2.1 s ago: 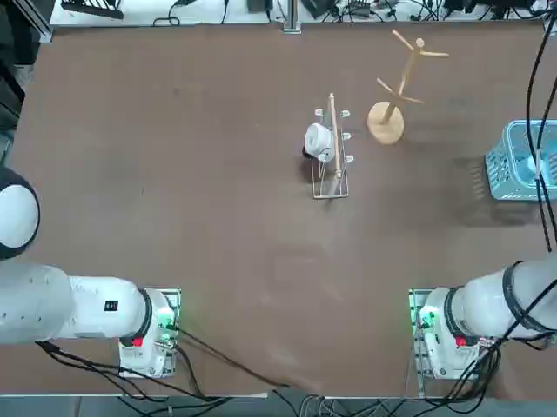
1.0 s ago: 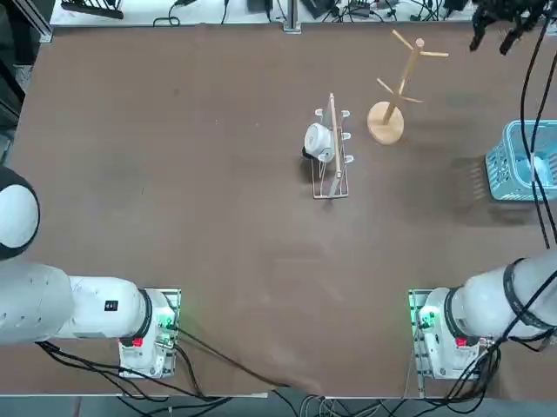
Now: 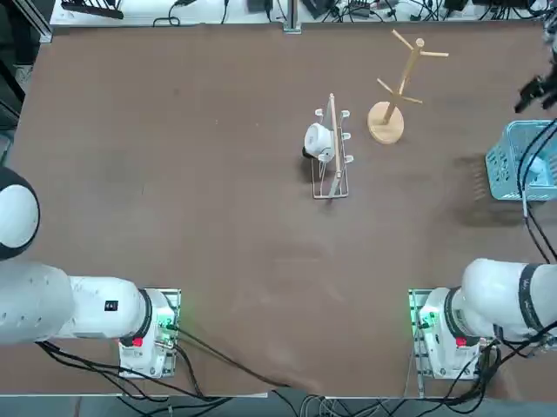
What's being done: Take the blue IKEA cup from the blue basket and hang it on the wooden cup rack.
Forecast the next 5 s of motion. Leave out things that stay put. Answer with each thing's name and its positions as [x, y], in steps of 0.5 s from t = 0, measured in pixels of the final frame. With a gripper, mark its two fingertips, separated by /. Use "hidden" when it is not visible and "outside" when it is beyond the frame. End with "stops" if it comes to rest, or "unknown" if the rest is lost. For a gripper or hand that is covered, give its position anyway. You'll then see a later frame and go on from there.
right gripper: [517, 111]/[545, 108] [527, 129]/[554, 123] [528, 146]/[552, 138] [522, 158]/[545, 151] [519, 164]/[541, 157] [519, 166]/[539, 158] [518, 166]/[539, 159] [520, 168]/[540, 161] [520, 170]/[539, 162] [520, 171]/[538, 163] [520, 173]/[534, 164]

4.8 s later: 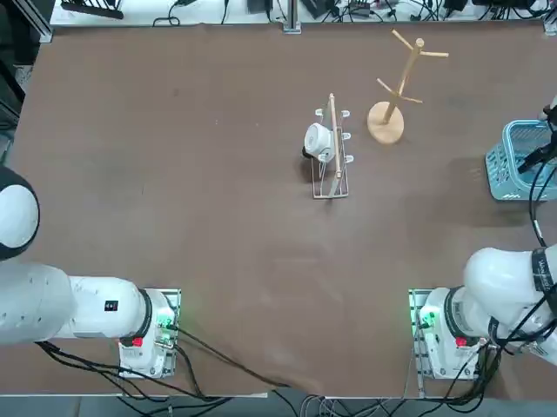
light blue cup: [533, 169] [533, 169] [533, 169] [533, 169] [533, 169] [533, 166] [540, 155] [553, 119] [541, 61] [515, 30] [485, 23]
right gripper: [520, 172]/[538, 163] [520, 175]/[530, 164] [520, 176]/[527, 166] [520, 176]/[527, 166] [520, 176]/[527, 166] [527, 167]/[534, 158] [541, 152]/[547, 143] outside [550, 56]/[548, 48] [525, 27]/[521, 18] [493, 19]/[489, 11]

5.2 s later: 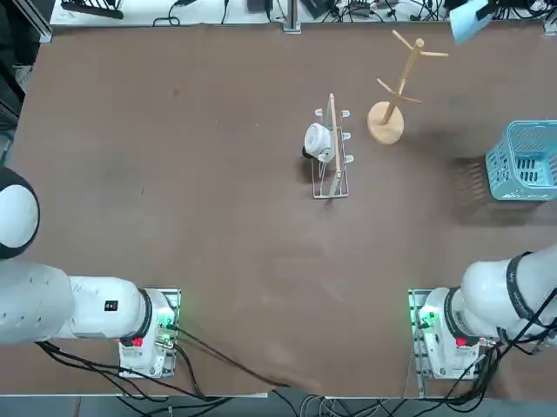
light blue cup: [470, 20] [460, 27] [456, 32] [459, 31] [472, 34] [467, 42] [456, 49] [446, 47] [443, 47] [439, 55] [435, 63]
right gripper: [478, 16]/[473, 8] [467, 25]/[463, 17] [463, 31]/[459, 22] [466, 31]/[462, 22] [480, 32]/[477, 24] [475, 41]/[472, 32] [463, 49]/[461, 39] [453, 47]/[451, 37] [450, 47]/[448, 37] [450, 45]/[451, 35] [460, 37]/[467, 27]

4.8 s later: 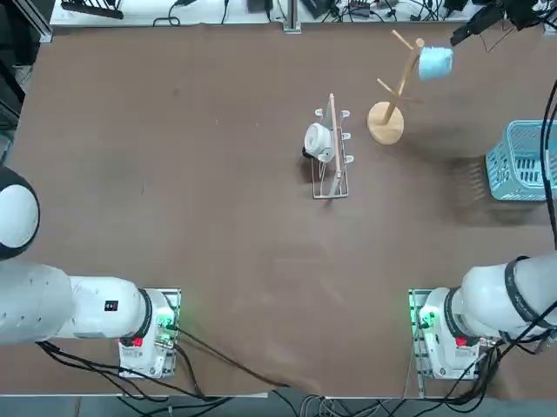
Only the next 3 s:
right gripper: [452, 43]/[454, 33] [468, 30]/[479, 21] [480, 28]/[500, 20] [481, 30]/[509, 26] [477, 32]/[507, 32] [471, 35]/[502, 37] [467, 36]/[499, 41]

